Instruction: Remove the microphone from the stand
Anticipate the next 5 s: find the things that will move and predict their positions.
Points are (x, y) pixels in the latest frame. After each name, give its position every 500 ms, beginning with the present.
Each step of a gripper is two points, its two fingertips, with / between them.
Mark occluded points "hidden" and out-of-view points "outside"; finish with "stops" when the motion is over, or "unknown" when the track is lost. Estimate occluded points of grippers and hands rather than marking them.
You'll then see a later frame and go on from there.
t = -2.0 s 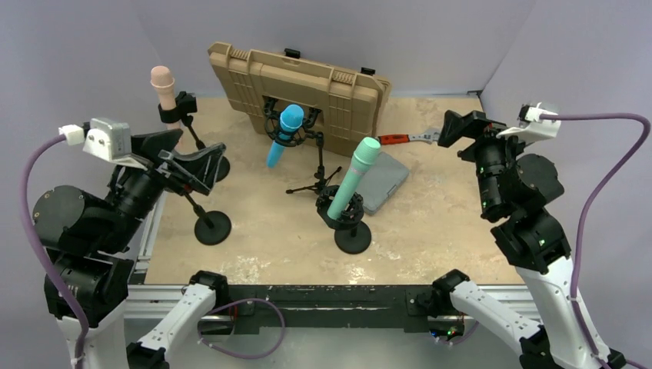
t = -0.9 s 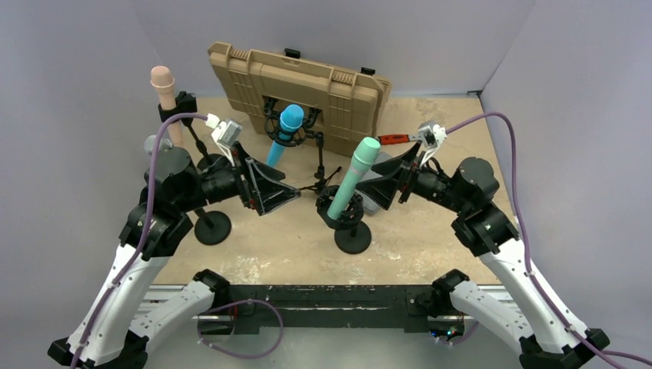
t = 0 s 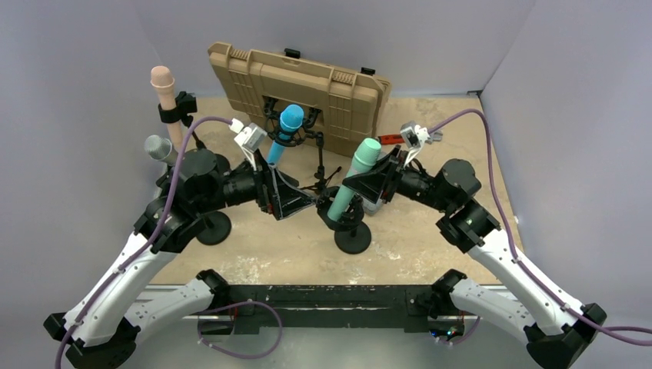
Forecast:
green microphone: (354, 176) (372, 147) (473, 125) (440, 166) (441, 166) (442, 164) (439, 159) (433, 151) (431, 146) stops
robot's left gripper: (299, 183)/(315, 199) (296, 185)/(313, 200) (292, 186)/(310, 202) (285, 191)/(304, 207) (272, 198)/(290, 215) (271, 198)/(291, 215) (274, 197)/(293, 213) (284, 199)/(303, 213) (318, 213)/(336, 226) (311, 206)/(329, 220) (304, 202)/(324, 218)
robot's right gripper: (344, 179)/(348, 173) (360, 145)/(367, 137) (460, 114)/(472, 117) (445, 155)/(456, 158) (449, 162)/(456, 169) (448, 159)/(452, 166) (444, 154)/(446, 163) (441, 145)/(449, 167) (395, 150)/(415, 158) (365, 197)/(382, 196) (351, 226)/(366, 225)

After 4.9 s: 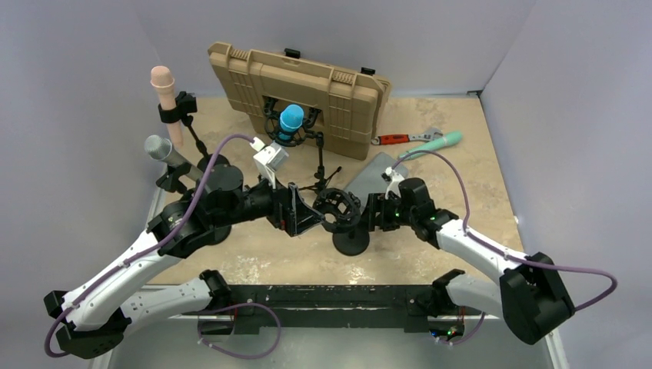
black round-base stand with shock mount: (343, 220) (334, 230) stops
robot's left gripper: (304, 201)/(324, 217) (296, 204)/(317, 220) (293, 202)/(314, 219) (298, 203)/(319, 216) (294, 205)/(316, 217) (296, 206)/(318, 219) (296, 209)/(319, 222) stops
robot's right gripper: (354, 224)/(370, 222) (335, 234)/(350, 233) (343, 195)/(362, 191) (350, 207)/(363, 199) (339, 218)/(349, 210) (337, 218)/(346, 211) (340, 214)/(349, 207) (337, 214)/(346, 208) (337, 212)/(348, 208) (335, 217)/(347, 214) (339, 214)/(354, 212)

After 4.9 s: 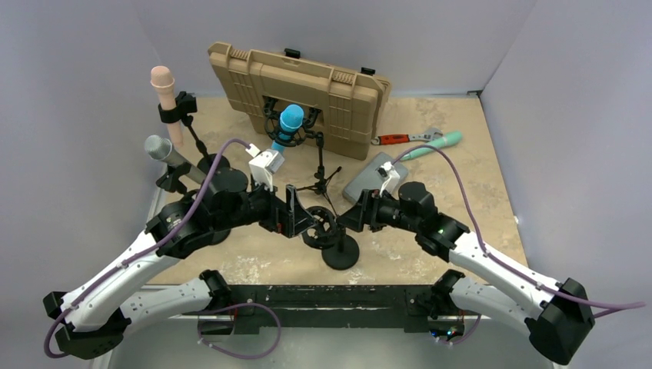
black round-base stand with shock mount: (332, 237) (338, 210) (349, 219) (338, 230) (338, 230) (338, 230) (338, 230) (339, 226) (339, 218) (344, 221) (348, 206)
robot's left gripper: (291, 209)/(316, 221) (291, 207)/(315, 219) (287, 206)/(311, 219) (286, 209)/(310, 221) (295, 212)/(318, 224) (293, 216)/(317, 228) (276, 228)/(299, 237) (283, 223)/(301, 227) (295, 223)/(299, 224) (306, 238)/(309, 237) (316, 232)/(319, 230)
robot's right gripper: (338, 219)/(352, 216) (362, 194)/(384, 195) (371, 229)/(393, 231) (352, 235)/(372, 235) (357, 227)/(379, 236) (351, 228)/(375, 236) (355, 221)/(379, 224) (357, 219)/(380, 221) (360, 217)/(384, 218) (356, 215)/(374, 203) (373, 206)/(390, 197)

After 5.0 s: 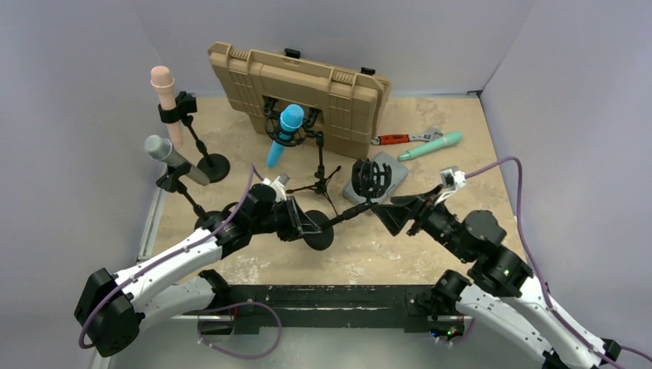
black round-base stand with shock mount: (348, 205) (352, 195) (358, 192) (395, 174) (460, 159) (496, 176) (510, 202) (513, 208) stops
robot's left gripper: (316, 232)/(319, 230) (324, 225)/(327, 223) (327, 227)/(330, 224) (311, 227)/(326, 214) (295, 228)/(313, 223) (272, 230)/(293, 230) (277, 232)/(298, 233) (273, 233)/(292, 237) (268, 231)/(287, 236) (270, 228)/(291, 230) (273, 228)/(295, 227)
robot's right gripper: (371, 206)/(389, 197) (352, 205)/(367, 201) (350, 197)/(353, 197) (387, 179)/(393, 180) (458, 161)/(463, 165) (493, 173)/(497, 179) (505, 204)/(507, 210) (498, 194)/(510, 224) (449, 183)/(468, 210) (356, 195)/(387, 200) (306, 152)/(336, 145)

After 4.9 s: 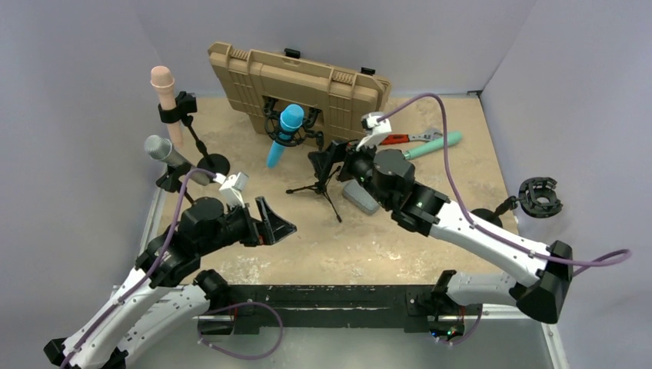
blue microphone: (285, 135) (285, 135) (285, 135) (284, 133) (279, 145) (279, 174) (280, 186) (280, 187) (280, 187) (280, 178) (265, 151)
black tripod stand with shock mount: (310, 161) (310, 161) (310, 161) (307, 160) (304, 170) (307, 191) (309, 200) (309, 200) (309, 200) (308, 199) (302, 203)
robot's left gripper: (273, 228)/(295, 227) (270, 228)/(291, 228) (266, 212)/(280, 225) (249, 200)/(263, 222) (222, 189)/(246, 207) (212, 187)/(240, 199) (254, 168)/(282, 179) (276, 160)/(297, 172) (277, 158)/(297, 170) (283, 153)/(297, 164) (259, 125)/(275, 136)
robot's right gripper: (310, 153)/(339, 147) (305, 147)/(328, 139) (311, 145)/(329, 139) (308, 143)/(313, 141) (301, 149)/(303, 147) (299, 177)/(301, 175) (299, 185)/(300, 182) (298, 185)/(300, 182) (298, 185)/(300, 183) (297, 184)/(298, 182) (290, 188)/(291, 185)

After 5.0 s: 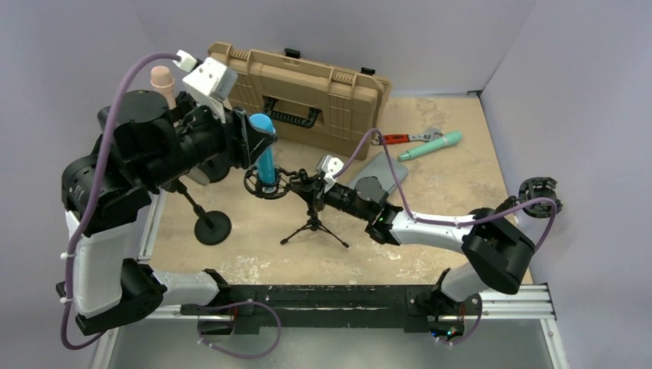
blue microphone: (264, 149) (217, 127) (203, 120) (240, 153) (301, 179) (312, 187) (316, 191) (389, 155) (427, 150) (441, 153) (439, 157)
black tripod stand with shock mount: (302, 203) (295, 198) (308, 214) stops
robot's left gripper: (256, 123)/(273, 134) (200, 103)/(221, 110) (175, 97)/(193, 103) (217, 125)/(230, 130) (292, 144)/(302, 149) (304, 155)/(312, 161) (302, 152)/(319, 164) (245, 158)/(264, 178) (240, 175)/(261, 194) (240, 193)/(261, 209) (241, 197)/(261, 212)
robot's right gripper: (289, 188)/(290, 185) (290, 202)/(298, 189) (303, 204)/(318, 184) (340, 198)/(360, 179) (316, 192)/(321, 160) (305, 205)/(306, 184) (306, 198)/(307, 187) (394, 141)/(405, 140) (426, 145)/(435, 149) (451, 147)/(457, 154) (439, 155)/(443, 162)

